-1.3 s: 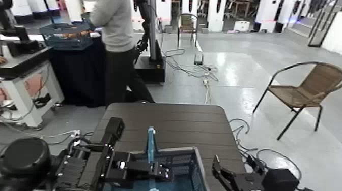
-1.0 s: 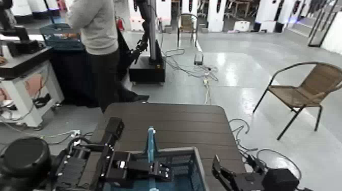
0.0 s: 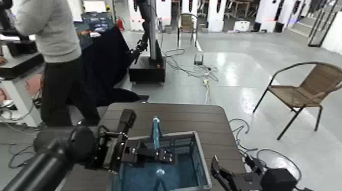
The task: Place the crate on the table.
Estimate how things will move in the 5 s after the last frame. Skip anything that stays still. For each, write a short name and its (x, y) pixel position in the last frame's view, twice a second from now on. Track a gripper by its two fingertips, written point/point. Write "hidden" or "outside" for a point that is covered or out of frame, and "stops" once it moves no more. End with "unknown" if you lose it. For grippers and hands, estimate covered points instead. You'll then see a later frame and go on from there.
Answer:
blue plastic crate with handle: (159, 165) (162, 157) (161, 155) (160, 157) (161, 159) (163, 161) stops
left gripper: (175, 157)/(173, 161) (179, 148)/(177, 152) (177, 143)/(175, 148) (173, 142)/(171, 147) (168, 138)/(166, 146) (163, 135)/(161, 144) (151, 130)/(151, 138) (128, 121)/(135, 123) (106, 112)/(118, 108) (92, 122)/(112, 117) (79, 136)/(110, 133)

